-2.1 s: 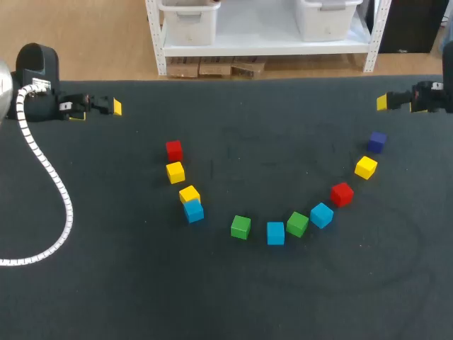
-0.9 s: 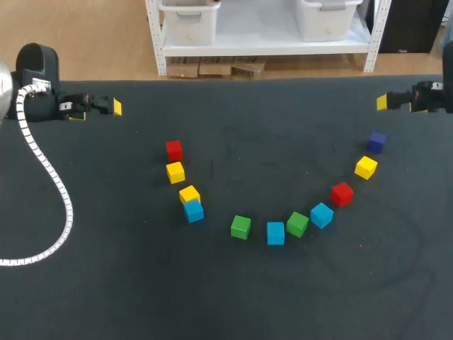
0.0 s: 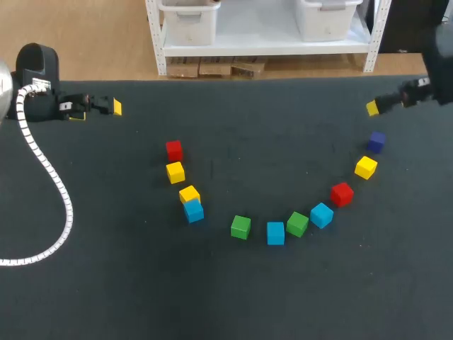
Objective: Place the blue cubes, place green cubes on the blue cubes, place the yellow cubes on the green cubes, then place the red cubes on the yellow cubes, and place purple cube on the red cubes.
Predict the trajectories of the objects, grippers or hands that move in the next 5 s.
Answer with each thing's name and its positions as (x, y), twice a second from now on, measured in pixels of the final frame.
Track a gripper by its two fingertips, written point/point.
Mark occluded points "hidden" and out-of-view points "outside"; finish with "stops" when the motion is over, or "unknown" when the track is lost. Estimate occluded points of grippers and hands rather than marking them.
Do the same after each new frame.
blue cube: (321, 215) (321, 215) (321, 215) (321, 215) (321, 215) (321, 215) (321, 215) (321, 215) (322, 215) (323, 208) (310, 183)
robot's right gripper: (372, 111)/(403, 102) (357, 122)/(389, 98) (341, 164)/(371, 135) (334, 177)/(361, 145) (333, 176)/(361, 145) (328, 200)/(354, 171) (315, 223)/(343, 198) (316, 219)/(336, 201) (316, 217)/(329, 205) (318, 212)/(326, 204) (307, 189)/(313, 178)

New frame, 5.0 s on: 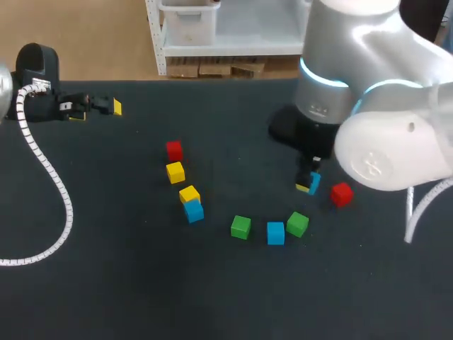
blue cube: (310, 183) (297, 169) (289, 168) (288, 169) (287, 173) (287, 173) (287, 173) (287, 173) hidden hidden hidden
robot's right gripper: (307, 189)/(313, 178) (295, 173)/(295, 162) (287, 175)/(287, 165) (286, 174)/(286, 164) (285, 179)/(284, 165) (290, 177)/(290, 153) (288, 166)/(290, 137) (292, 184)/(293, 151) (292, 246)/(283, 205) (280, 261)/(275, 219) (277, 254)/(274, 222)

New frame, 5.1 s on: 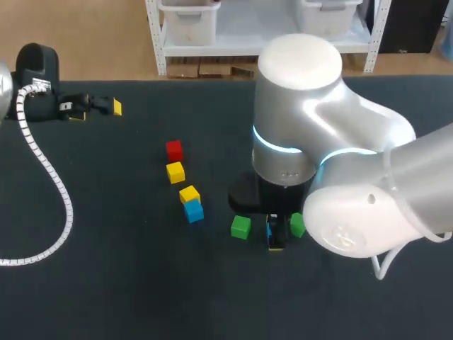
blue cube: (275, 233) (272, 216) (268, 192) (268, 182) (268, 173) stops
robot's right gripper: (276, 250)/(273, 224) (273, 233)/(271, 219) (269, 200)/(267, 187) (262, 187)/(262, 175) (267, 177)/(267, 166) (268, 178)/(268, 168) (268, 177)/(269, 167) (268, 177)/(269, 167) (266, 180)/(268, 162) (269, 151)/(275, 122) (300, 110)/(312, 78)

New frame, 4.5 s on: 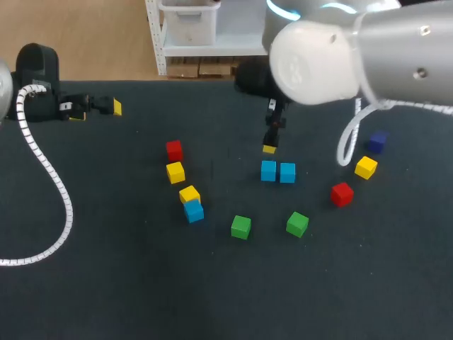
robot's left gripper: (84, 115)/(117, 111) (83, 115)/(117, 111) (84, 115)/(117, 111) (83, 115)/(117, 111) (83, 115)/(117, 111) (83, 115)/(117, 111) (84, 115)/(117, 111) (84, 115)/(117, 111) (84, 115)/(117, 111) (88, 124)/(122, 130) (117, 144)/(145, 165)
robot's right gripper: (269, 151)/(275, 122) (300, 110)/(312, 78) (355, 87)/(376, 56) (373, 110)/(396, 81) (372, 119)/(397, 92) (369, 122)/(394, 95) stops

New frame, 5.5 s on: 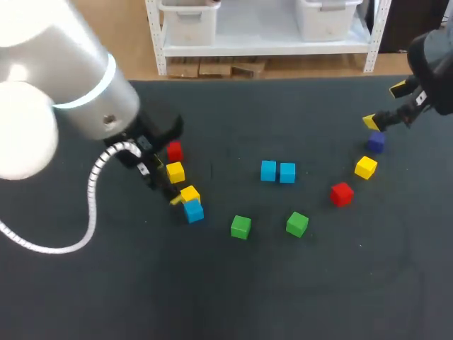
blue cube: (194, 211) (194, 211) (194, 211) (194, 212) (197, 215) (194, 196) (207, 174) (228, 166) (240, 162) (247, 161) (247, 163)
robot's left gripper: (157, 167)/(175, 198) (180, 185)/(194, 216) (188, 198)/(204, 231) (185, 204)/(200, 237) (190, 207)/(199, 227) (193, 192)/(197, 204) (198, 167)/(199, 180) (225, 157)/(224, 169) (235, 155)/(235, 167) (246, 153)/(246, 163) (245, 158)/(245, 167)

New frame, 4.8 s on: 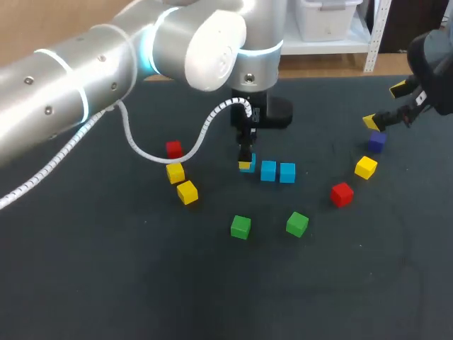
robot's left gripper: (246, 156)/(245, 165) (245, 158)/(245, 167) (247, 161)/(246, 170) (247, 161)/(246, 174) (247, 153)/(246, 178) (247, 162)/(247, 175) (246, 162)/(246, 177) (251, 155)/(251, 180) (258, 155)/(258, 181) (261, 158)/(261, 180) (260, 163)/(260, 176)

